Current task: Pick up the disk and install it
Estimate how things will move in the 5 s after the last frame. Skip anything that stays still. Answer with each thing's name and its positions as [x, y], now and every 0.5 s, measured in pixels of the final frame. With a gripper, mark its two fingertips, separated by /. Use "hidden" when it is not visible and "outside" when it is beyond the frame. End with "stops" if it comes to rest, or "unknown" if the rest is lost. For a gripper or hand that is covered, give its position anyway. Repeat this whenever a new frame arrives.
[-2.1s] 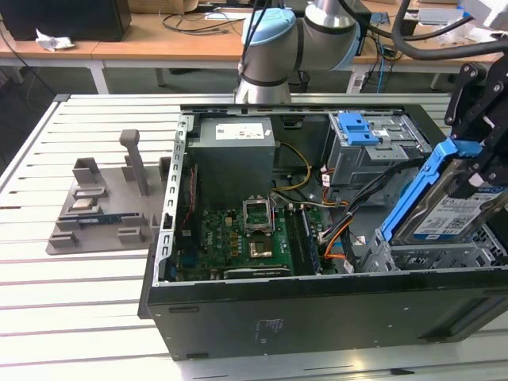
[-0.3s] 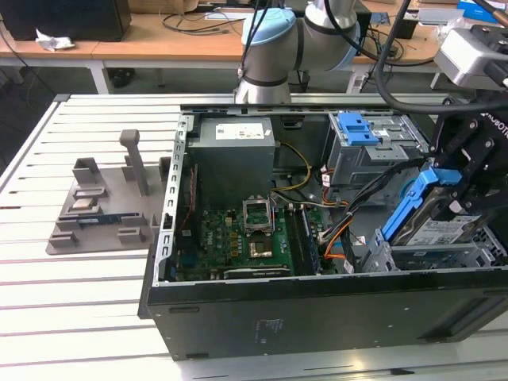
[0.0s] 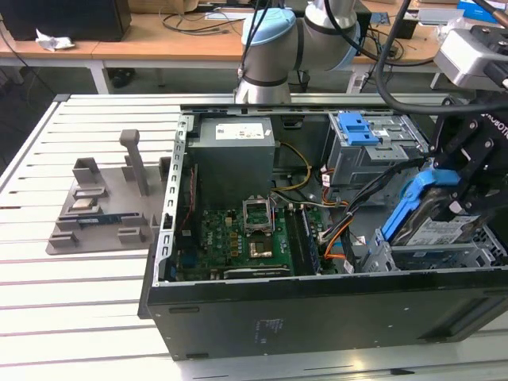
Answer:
hard disk in blue caddy: [434, 215] [420, 243] [414, 254] stops
black two-finger gripper: [431, 205]/[438, 219] [425, 197]/[439, 221] [423, 198]/[436, 217] [425, 205]/[430, 210] [438, 203]/[443, 208] [451, 202]/[456, 207] [464, 200]/[469, 206] [463, 200]/[469, 206] [462, 198]/[471, 208] [460, 190]/[478, 216] [451, 177]/[471, 209]

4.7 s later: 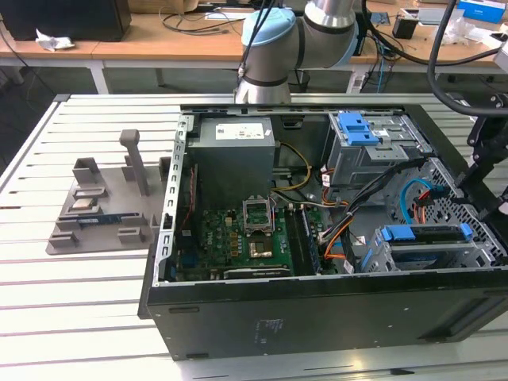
black two-finger gripper: [457, 186]/[482, 220] [446, 171]/[464, 202] [437, 175]/[453, 205] [433, 179]/[448, 207] [432, 183]/[446, 208] [432, 192]/[440, 203] [433, 196]/[437, 201] [433, 196]/[438, 202] stops

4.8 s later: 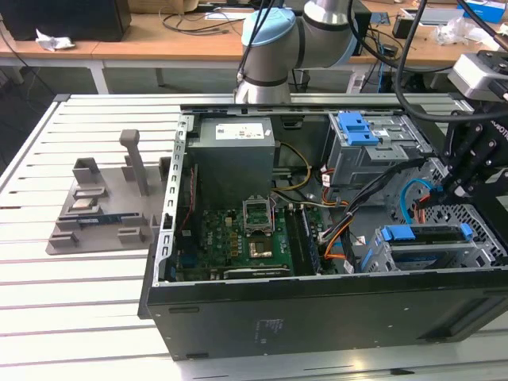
red and orange power cable: [427, 205] [428, 207] [429, 209] [429, 211] [429, 213] stops
black two-finger gripper: [433, 198]/[438, 203] [437, 203]/[441, 208] [440, 208]/[444, 214] [439, 214]/[444, 219] [438, 219]/[443, 225] stops

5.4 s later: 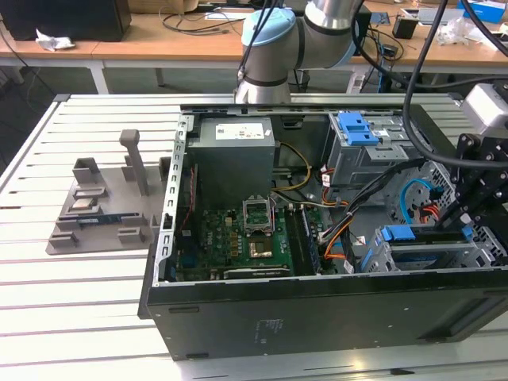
black two-finger gripper: [439, 223]/[444, 229] [439, 224]/[444, 230] [439, 225]/[444, 230] [440, 225]/[444, 231] [444, 217]/[450, 224] [449, 210]/[455, 216] [455, 202]/[460, 208] [455, 202]/[460, 208] [453, 200]/[462, 211] [450, 196]/[465, 216] [446, 191]/[461, 212]

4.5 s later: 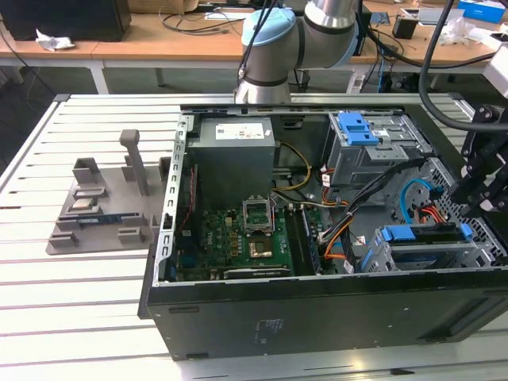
black two-finger gripper: [450, 196]/[465, 216] [446, 191]/[461, 212] [443, 187]/[456, 208] [439, 182]/[452, 203] [436, 178]/[448, 199] [428, 178]/[438, 198] [425, 179]/[434, 198] [427, 179]/[437, 199] [429, 181]/[439, 201] stops

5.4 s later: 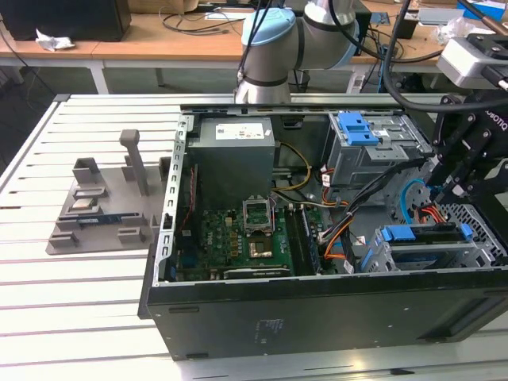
blue SATA cable: [416, 196] [415, 196] [415, 197] [414, 198] [413, 199] [412, 200] [411, 202] [410, 204] [411, 205] stops
black two-finger gripper: [428, 184]/[438, 202] [428, 189]/[435, 199] [428, 192]/[433, 199] [427, 195]/[431, 201] [425, 198]/[430, 204] [423, 202]/[428, 207] [421, 205]/[426, 211] [419, 209]/[424, 214] [421, 212]/[426, 218] [423, 216]/[428, 222] [425, 220]/[430, 225]

